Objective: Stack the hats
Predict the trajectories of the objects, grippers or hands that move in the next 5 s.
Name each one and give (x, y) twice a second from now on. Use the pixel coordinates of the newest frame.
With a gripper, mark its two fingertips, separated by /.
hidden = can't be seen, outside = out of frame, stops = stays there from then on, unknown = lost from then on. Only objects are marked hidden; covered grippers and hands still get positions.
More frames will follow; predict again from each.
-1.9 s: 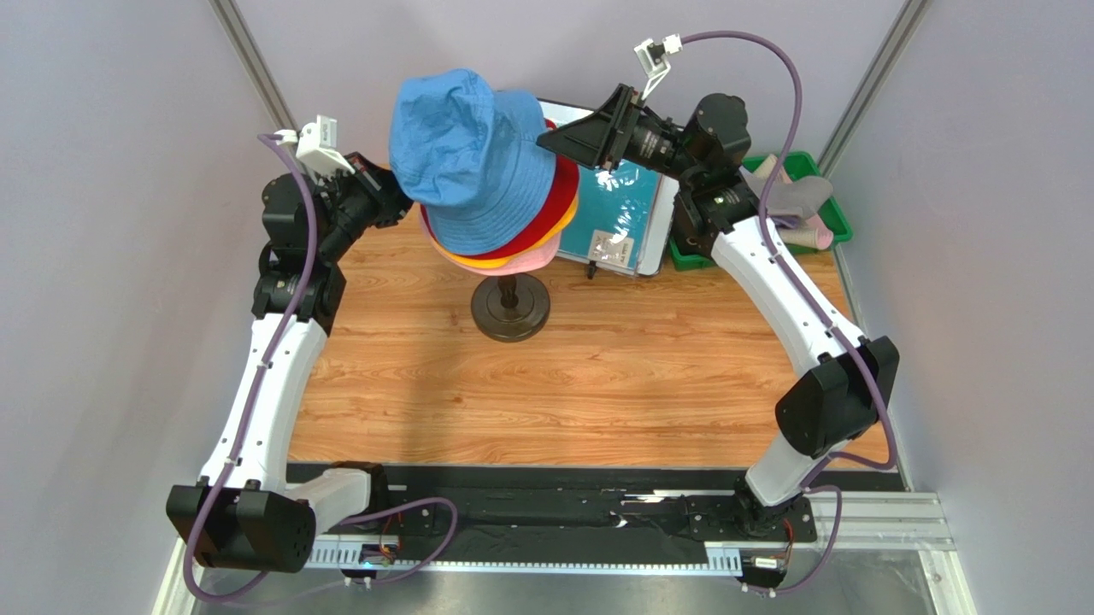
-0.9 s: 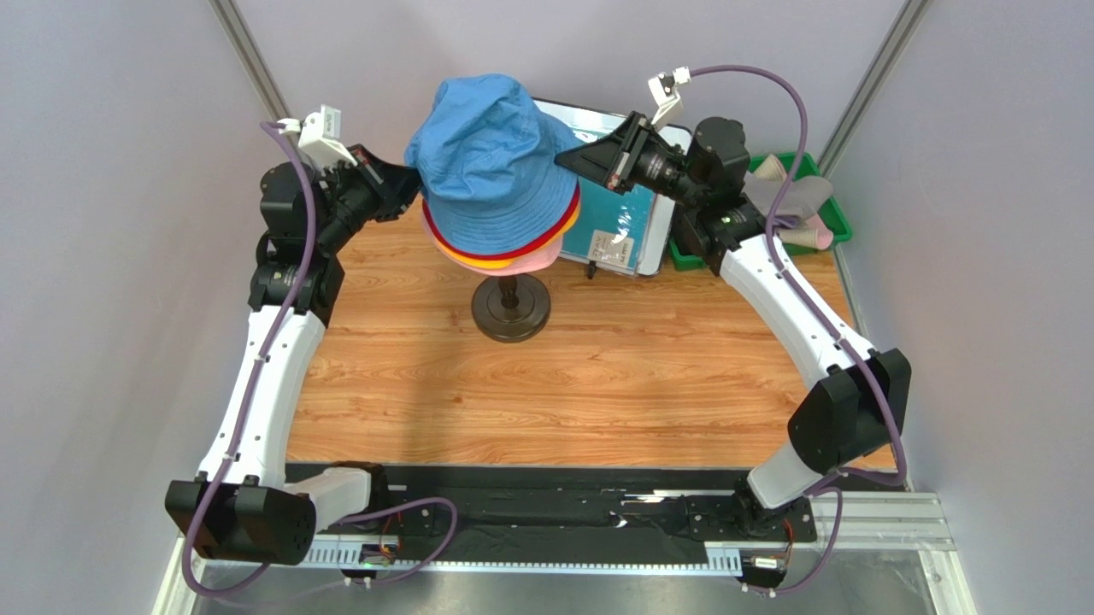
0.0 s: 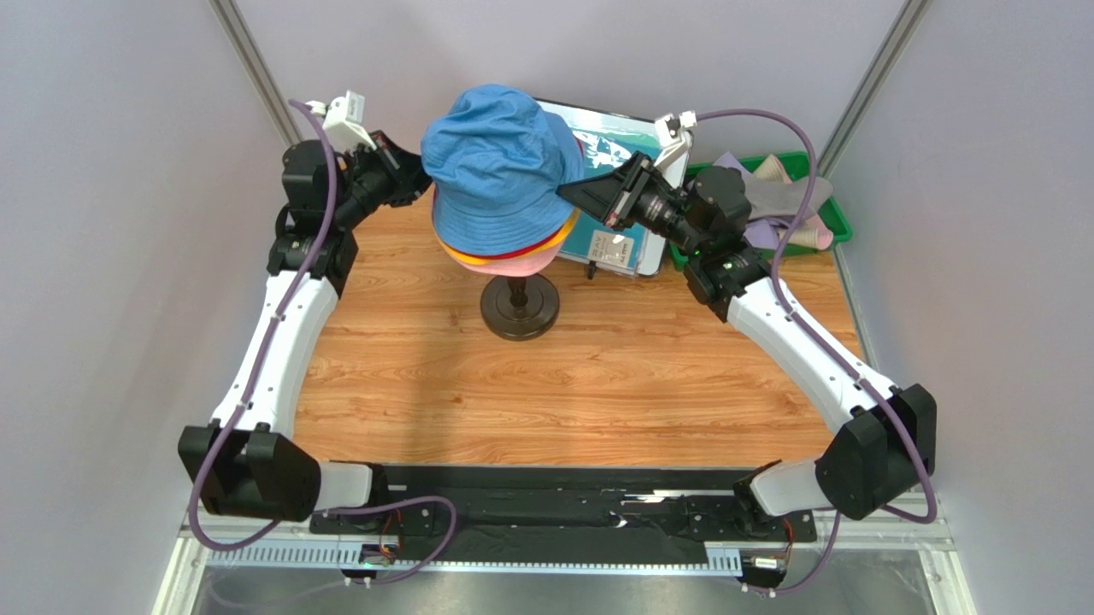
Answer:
robot's left gripper: (440, 163)/(440, 163) (420, 159)/(452, 150) (338, 166)/(383, 147) (386, 116)/(440, 119) (427, 121)/(477, 124) (428, 120)/(478, 124) (430, 119)/(479, 123) (432, 122)/(481, 127) (414, 127)/(466, 132) (424, 144)/(474, 148) (416, 152)/(467, 156)
robot's right gripper: (558, 195)/(558, 195) (528, 225)/(531, 226) (574, 261)/(602, 263) (585, 155)/(606, 157) (564, 144)/(580, 147) (568, 139)/(587, 141) (560, 137)/(578, 137) (550, 145)/(551, 146) (561, 159)/(561, 159) (566, 177)/(566, 177) (567, 183)/(574, 186)

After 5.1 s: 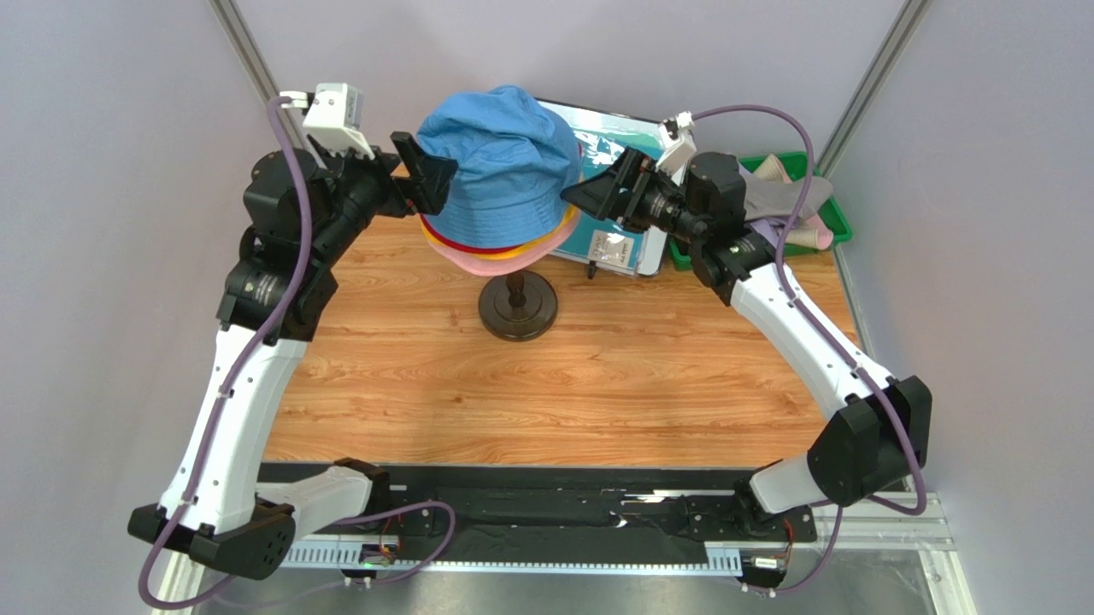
grey bucket hat: (773, 196) (773, 196) (773, 196) (773, 196) (770, 196) (760, 191) (743, 176) (686, 183) (631, 197) (615, 211) (618, 181)
robot's left gripper: (401, 157)/(455, 161) (344, 222)/(405, 227) (349, 249)/(408, 253) (356, 247)/(414, 253) (357, 247)/(415, 253) (357, 248)/(415, 254) (384, 237)/(434, 251) (490, 190)/(516, 218) (583, 206)/(600, 226) (562, 167)/(579, 192) (524, 147)/(538, 174)
robot's right gripper: (564, 197)/(590, 207) (635, 226)/(675, 230) (721, 216)/(765, 240) (739, 204)/(768, 231) (747, 190)/(767, 212) (758, 196)/(758, 196) (798, 111)/(798, 111) (721, 137)/(721, 137) (672, 140)/(672, 140) (657, 146)/(657, 146) (650, 127)/(650, 127)

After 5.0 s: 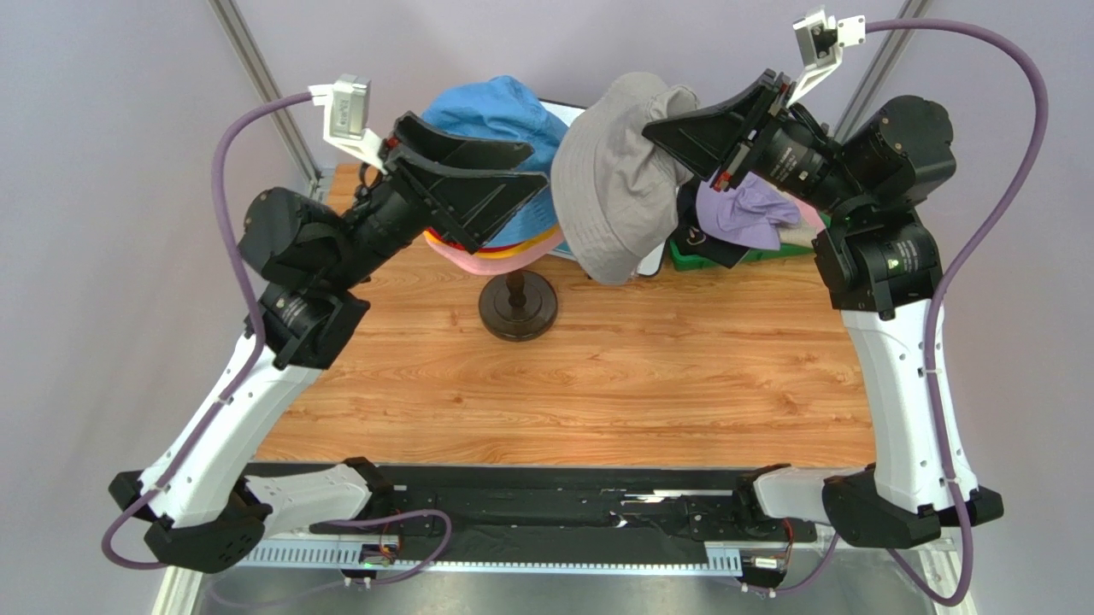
grey bucket hat: (619, 178) (610, 173) (573, 136) (517, 121) (488, 134) (483, 146) (482, 150) stops
robot's left gripper: (531, 146)/(546, 171) (547, 165)/(568, 179) (563, 134)/(563, 134) (479, 100)/(479, 100) (417, 122)/(417, 122) (415, 158)/(415, 158) stops
robot's right gripper: (648, 126)/(648, 126) (657, 96)/(657, 96) (621, 83)/(621, 83) (555, 83)/(555, 82) (549, 96)/(579, 81) (556, 179)/(580, 170) (555, 166)/(573, 156) (551, 142)/(564, 137) (548, 140)/(558, 138) (549, 149)/(557, 150) (548, 148)/(549, 149)

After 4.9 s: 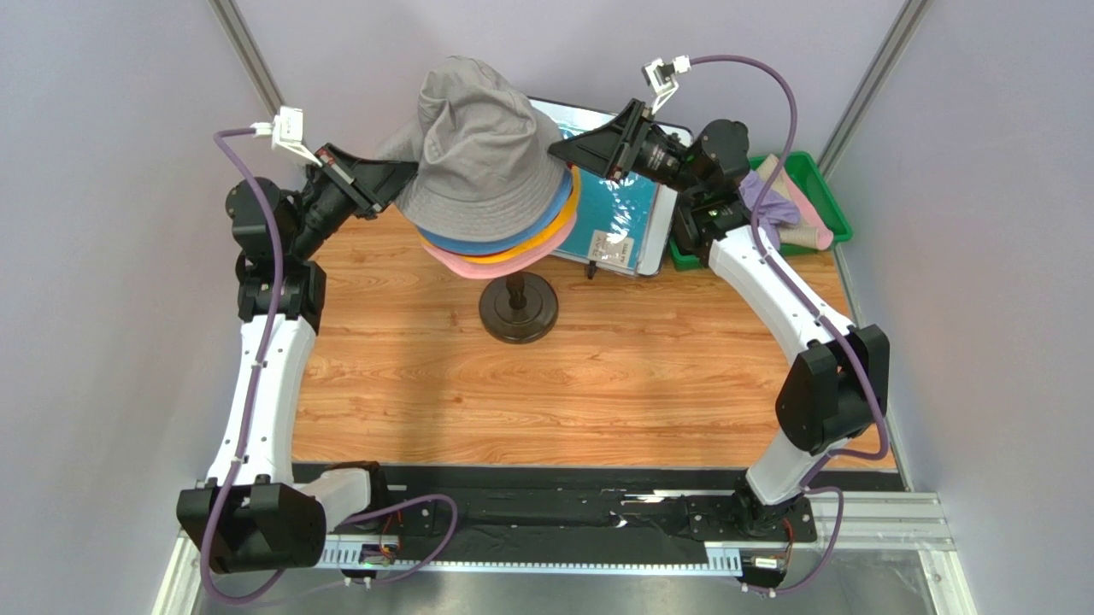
grey bucket hat: (477, 152) (474, 154) (484, 158) (487, 157) (489, 159) (492, 160) (494, 166) (492, 169) stops
robot's left gripper: (418, 164)/(418, 164) (421, 165)/(421, 165) (414, 171)/(424, 163) (399, 156)/(405, 146) (403, 144)/(404, 142) (407, 144)/(407, 144) (419, 164)/(419, 164) (424, 164)/(424, 164) (433, 151)/(433, 151) (365, 169)/(405, 159) (351, 135)/(407, 137)
robot's right gripper: (549, 148)/(550, 149) (544, 155)/(544, 155) (556, 167)/(556, 167) (561, 170)/(561, 170) (564, 176)/(564, 176) (565, 180)/(565, 180) (563, 179)/(563, 179) (559, 191)/(559, 191) (525, 225)/(525, 225) (571, 253)/(592, 251) (575, 148)/(589, 145)

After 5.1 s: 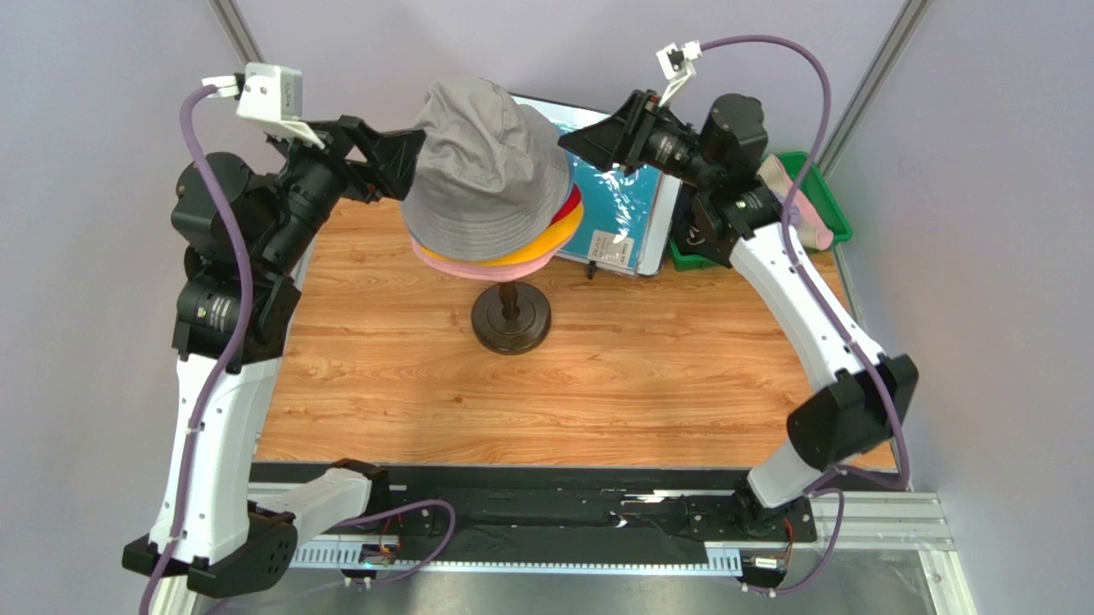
robot's left gripper: (369, 121)/(424, 128) (415, 129)/(464, 136) (415, 130)/(464, 138) (415, 130)/(464, 138) (415, 130)/(464, 139) (416, 132)/(465, 140) (417, 132)/(466, 140) (410, 134)/(460, 143) (409, 147)/(459, 156) (397, 146)/(451, 154) (280, 212)/(349, 207)
robot's right gripper: (561, 138)/(572, 136) (548, 137)/(556, 137) (557, 126)/(567, 125) (546, 133)/(553, 133) (546, 136)/(552, 136) (542, 142)/(545, 142) (538, 147)/(538, 147) (548, 152)/(548, 152) (557, 164)/(557, 164) (559, 179)/(581, 180) (672, 179)/(714, 186)

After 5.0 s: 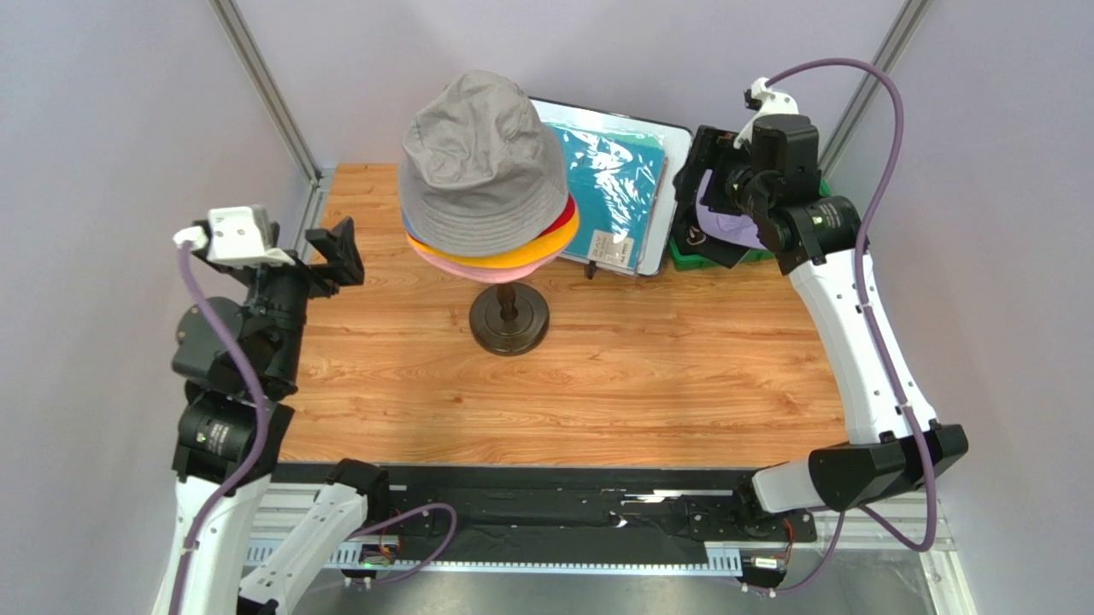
lavender bucket hat: (747, 207) (747, 207) (747, 207) (747, 207) (747, 205) (747, 203) (778, 194) (767, 156) (702, 185) (698, 199) (713, 207)
robot's left gripper: (284, 221)/(351, 215) (333, 259)/(393, 260) (332, 260)/(392, 261) (332, 260)/(392, 260) (334, 260)/(393, 260) (334, 260)/(393, 260) (336, 259)/(395, 261) (398, 240)/(444, 264) (585, 237)/(623, 291) (632, 212)/(674, 253) (684, 166)/(684, 166)
robot's right gripper: (678, 180)/(721, 189) (711, 243)/(741, 265) (730, 229)/(748, 257) (734, 226)/(749, 251) (753, 233)/(762, 253) (765, 231)/(765, 231) (776, 179)/(776, 179) (780, 112)/(780, 112) (694, 164)/(694, 164) (676, 177)/(676, 177) (714, 197)/(714, 197)

